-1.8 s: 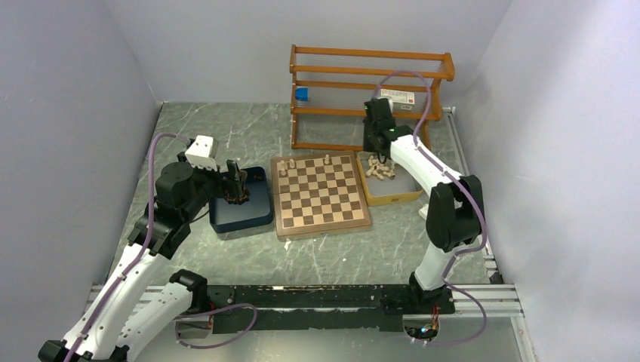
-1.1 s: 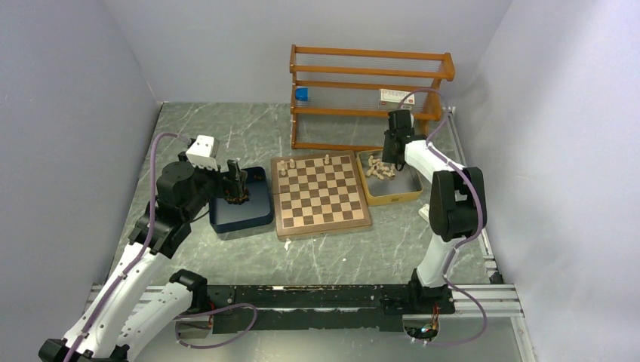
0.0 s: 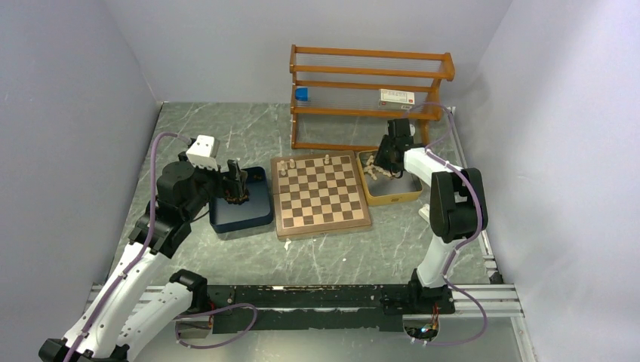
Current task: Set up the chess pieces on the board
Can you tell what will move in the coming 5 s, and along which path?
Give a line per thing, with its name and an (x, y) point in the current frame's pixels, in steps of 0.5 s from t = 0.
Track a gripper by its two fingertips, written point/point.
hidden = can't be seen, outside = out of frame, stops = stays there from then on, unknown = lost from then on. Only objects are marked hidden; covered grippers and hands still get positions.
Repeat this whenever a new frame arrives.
tall cream chess piece: (379, 173) (379, 173) hidden hidden hidden hidden hidden (317, 145) (314, 142) stops
robot's left gripper: (216, 166)/(246, 172) (216, 166)/(246, 172) (216, 166)/(246, 172) (216, 166)/(247, 172) (216, 166)/(247, 172) (216, 166)/(247, 172) (224, 166)/(253, 170) (262, 151)/(280, 151) (295, 142)/(301, 138) (308, 146)/(312, 142) (309, 145)/(313, 141)
robot's right gripper: (376, 164)/(384, 167) (372, 162)/(380, 165) (372, 167)/(380, 165) (367, 166)/(375, 161) (368, 166)/(373, 162) (372, 161)/(375, 159) (369, 144)/(374, 143) (331, 131)/(333, 133) (319, 129)/(319, 132) stops

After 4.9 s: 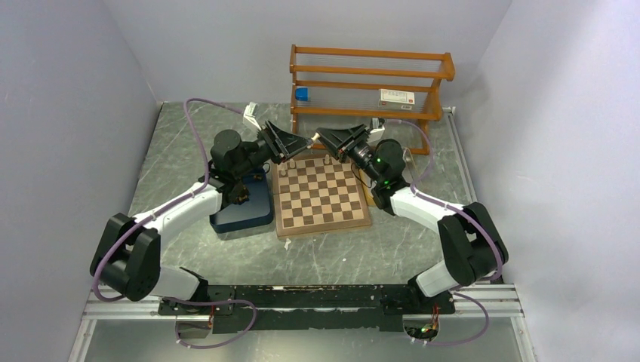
tall cream chess piece: (313, 140) (312, 143) (310, 145) (309, 170) (283, 219) (284, 227) hidden hidden hidden hidden hidden
robot's left gripper: (309, 145)/(313, 141) (312, 149)/(314, 147) (308, 151)/(309, 151) (303, 135)/(303, 135) (289, 145)/(298, 147) (243, 159)/(255, 156) (241, 166)/(254, 164) (243, 172)/(256, 170) stops
robot's right gripper: (317, 130)/(317, 133) (315, 131)/(315, 134) (317, 139)/(316, 141) (315, 153)/(315, 157) (314, 157)/(316, 159) (288, 207)/(293, 198) (287, 253)/(287, 238) (282, 235)/(283, 220) (284, 228)/(283, 215) (285, 225)/(285, 216) (287, 221)/(286, 215)

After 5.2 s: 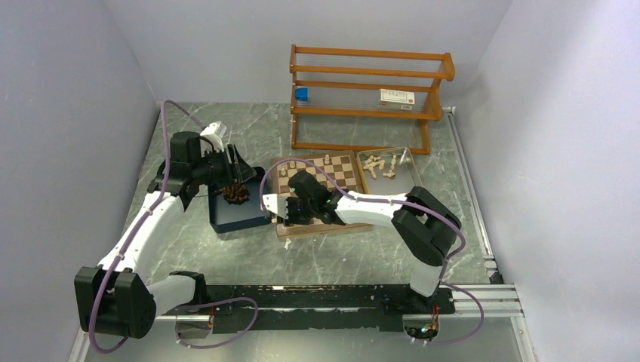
tall cream chess piece: hidden (292, 191) (286, 177) (285, 174) (298, 158) (308, 146) hidden hidden (309, 160) stops
robot's left gripper: (243, 172)/(255, 172) (252, 173)/(261, 172) (273, 171)/(280, 171) (283, 172)/(284, 172) (291, 152)/(292, 152) (318, 143)/(319, 143) (317, 153)/(318, 154) (311, 160)/(312, 160) stops
robot's right gripper: (286, 220)/(286, 215) (297, 192)/(298, 188) (288, 180)/(291, 175) (288, 179)/(291, 175) (295, 183)/(314, 164) (320, 178)/(345, 167) (328, 180)/(354, 171) stops

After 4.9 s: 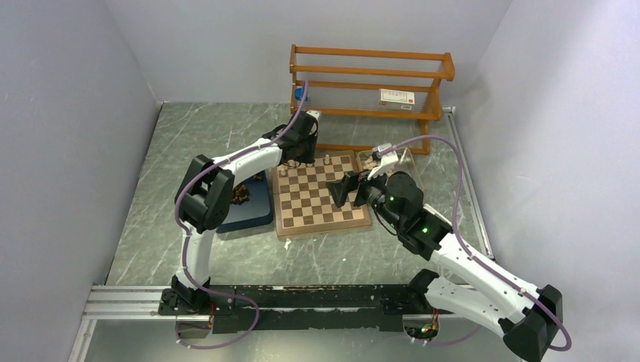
robot's left gripper: (311, 158)/(315, 159) (311, 156)/(315, 157) (309, 157)/(316, 158) (306, 156)/(318, 158) (301, 131)/(320, 135) (265, 152)/(290, 160) (245, 172)/(272, 182) stops
robot's right gripper: (328, 181)/(354, 173) (327, 182)/(354, 174) (327, 183)/(353, 175) (327, 183)/(353, 175) (336, 174)/(366, 172) (369, 158)/(383, 159) (389, 162)/(393, 163) (381, 161)/(387, 162) stops

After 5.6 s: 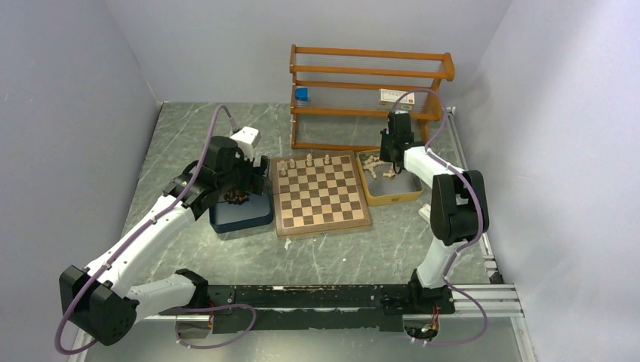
robot's right gripper: (384, 155)/(387, 155) (361, 148)/(363, 148) (343, 155)/(346, 155) (343, 162)/(346, 162) (344, 164)/(347, 164) (345, 164)/(348, 163) (345, 165)/(349, 165) (342, 163)/(349, 162) (346, 147)/(354, 147) (381, 157)/(386, 157) (383, 165)/(390, 164)

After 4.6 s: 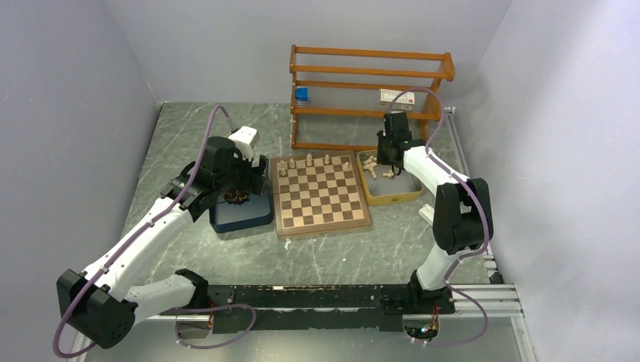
robot's right gripper: (381, 159)/(386, 160) (383, 165)/(390, 163) (381, 169)/(386, 165) (383, 177)/(387, 173) (384, 176)/(389, 171) (385, 178)/(390, 171) (385, 175)/(389, 170) (384, 172)/(386, 169) (384, 173)/(386, 169) (385, 173)/(387, 171) (382, 166)/(383, 164)

